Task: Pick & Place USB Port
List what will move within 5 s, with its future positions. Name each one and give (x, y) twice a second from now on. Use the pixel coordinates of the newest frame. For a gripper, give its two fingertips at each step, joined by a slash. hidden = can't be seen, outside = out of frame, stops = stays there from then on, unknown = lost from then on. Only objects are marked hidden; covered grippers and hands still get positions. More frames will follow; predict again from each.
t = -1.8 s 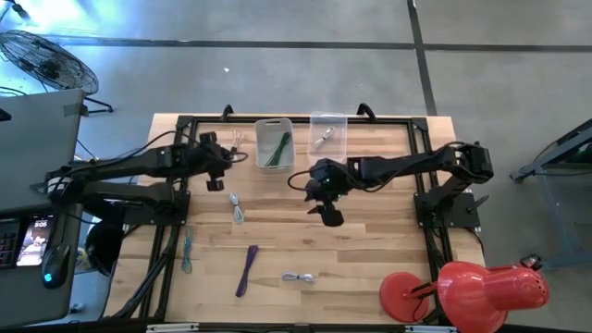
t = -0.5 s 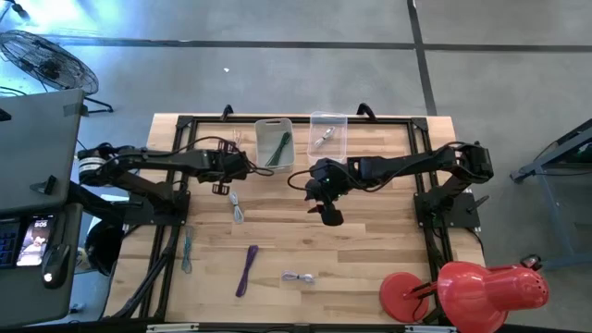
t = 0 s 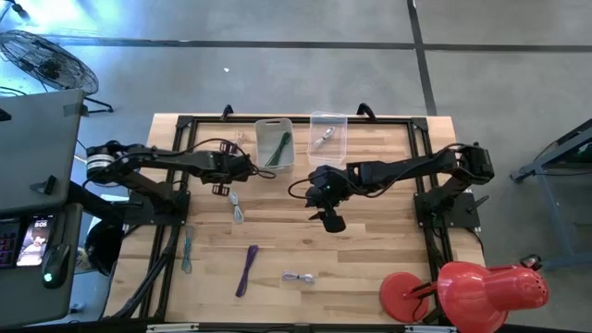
pale pink coiled cable: (234, 147) (234, 147) (228, 135) (241, 140) (254, 146) (267, 151) (270, 152) stops
robot's left gripper: (231, 161)/(229, 168) (227, 158)/(226, 158) (223, 137)/(223, 137) (239, 141)/(239, 141) (257, 158)/(257, 158) (260, 149)/(260, 149) (270, 151)/(270, 153) (267, 148)/(267, 154) (244, 146)/(244, 153) (228, 175)/(227, 181) (228, 182)/(225, 188)
robot's right gripper: (310, 219)/(307, 208) (310, 220)/(307, 209) (313, 220)/(310, 209) (317, 226)/(313, 215) (317, 228)/(314, 217) (318, 230)/(315, 219) stops

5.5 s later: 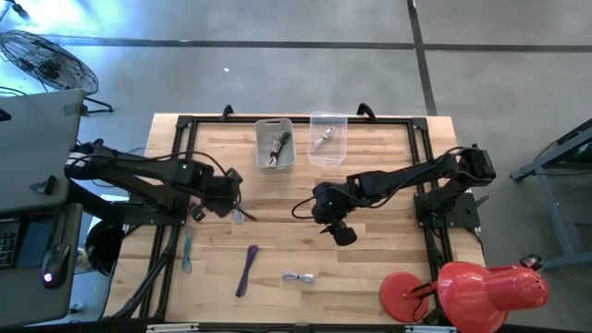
light blue coiled cable: (237, 208) (237, 208) hidden hidden hidden hidden hidden hidden hidden (273, 195) (274, 197)
robot's left gripper: (230, 198)/(225, 202) (234, 201)/(229, 205) (236, 204)/(231, 207) (238, 204)/(233, 207) (236, 205)/(231, 208) (238, 206)/(233, 209) (238, 205)/(233, 208) (237, 199)/(237, 199) (245, 196)/(244, 196) (270, 190)/(270, 191) (277, 198)/(277, 200)
robot's right gripper: (321, 233)/(316, 222) (315, 233)/(310, 222) (314, 233)/(309, 222) (315, 233)/(310, 222) (314, 233)/(310, 222) (314, 233)/(309, 222) (313, 233)/(309, 222) (313, 233)/(309, 221) (315, 237)/(309, 226) (301, 219)/(297, 207) (294, 203)/(292, 191)

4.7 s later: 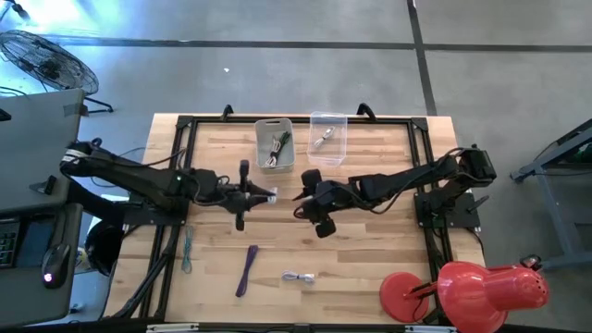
light blue coiled cable: (273, 195) (274, 198) (276, 202) (281, 204) (282, 203) (282, 202) (293, 191) (322, 165) hidden hidden hidden
robot's left gripper: (275, 196)/(275, 197) (276, 198)/(276, 200) (279, 203)/(279, 204) (285, 202)/(285, 204) (285, 202)/(285, 204) (285, 200)/(285, 203) (282, 193)/(283, 204) (248, 166)/(251, 178) (246, 166)/(248, 177) (244, 162)/(247, 173) (243, 162)/(246, 172)
robot's right gripper: (297, 213)/(294, 201) (292, 199)/(291, 187) (288, 202)/(286, 190) (288, 209)/(285, 196) (286, 209)/(284, 200) (285, 197)/(285, 196) (289, 190)/(289, 190) (315, 147)/(315, 146) (319, 133)/(319, 132) (324, 134)/(325, 133) (325, 146)/(328, 143)

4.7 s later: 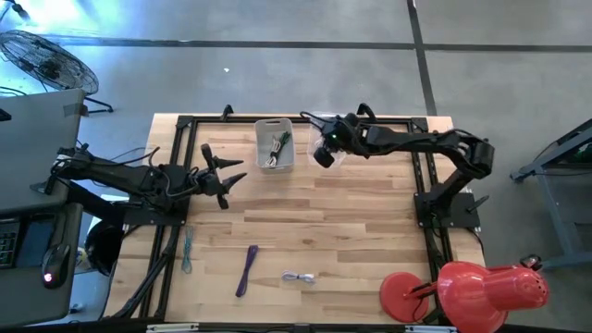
robot's left gripper: (243, 161)/(246, 172) (243, 163)/(246, 173) (244, 164)/(247, 175) (244, 167)/(246, 178) (247, 184)/(246, 195) (247, 202)/(245, 213) (252, 216)/(248, 226) stops
robot's right gripper: (326, 137)/(326, 137) (324, 148)/(329, 142) (317, 163)/(320, 155) (323, 227)/(320, 217) (315, 244)/(313, 232) (315, 277)/(312, 264) (315, 281)/(314, 268) (313, 279)/(312, 266) (313, 282)/(312, 269) stops

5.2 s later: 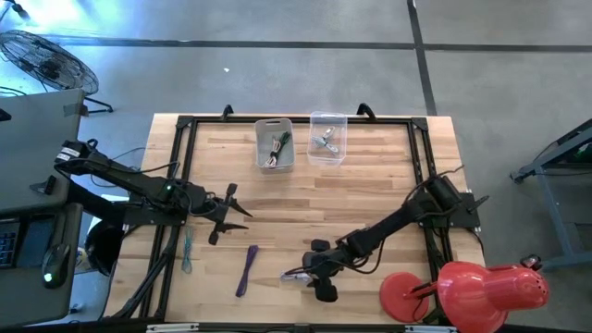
lavender coiled cable: (298, 277) (293, 269) (289, 227) (314, 154) (322, 144) (323, 146) stops
robot's left gripper: (253, 217)/(249, 228) (252, 218)/(249, 228) (251, 219)/(247, 229) (252, 221)/(248, 231) (253, 215)/(250, 225) (254, 210)/(252, 220) (257, 211)/(254, 221) (239, 235)/(233, 245) (243, 250)/(235, 254) (246, 247)/(238, 249) (250, 257)/(241, 257)
robot's right gripper: (308, 286)/(307, 274) (303, 269)/(303, 268) (296, 236)/(296, 235) (324, 152)/(325, 152) (333, 145)/(334, 145) (323, 149)/(327, 144) (302, 160)/(305, 154) (305, 182)/(307, 174) (306, 191)/(307, 184) (303, 197)/(305, 190) (299, 197)/(301, 190)

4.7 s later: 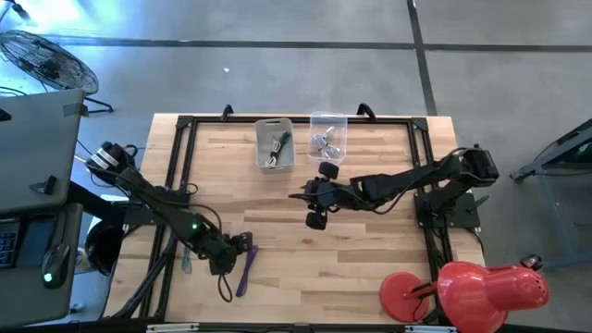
robot's left gripper: (245, 251)/(237, 252) (251, 257)/(242, 258) (254, 260)/(245, 260) (254, 258)/(245, 258) (254, 260)/(245, 260) (253, 262)/(244, 261) (254, 262)/(245, 261) (255, 262)/(246, 261) (251, 262)/(246, 262) (250, 269)/(246, 268) (254, 263)/(253, 263)
robot's right gripper: (300, 197)/(302, 189) (300, 199)/(301, 191) (300, 201)/(301, 194) (300, 202)/(301, 194) (300, 204)/(301, 196) (299, 204)/(301, 197) (299, 204)/(301, 197) (299, 204)/(300, 196) (300, 205)/(301, 198) stops

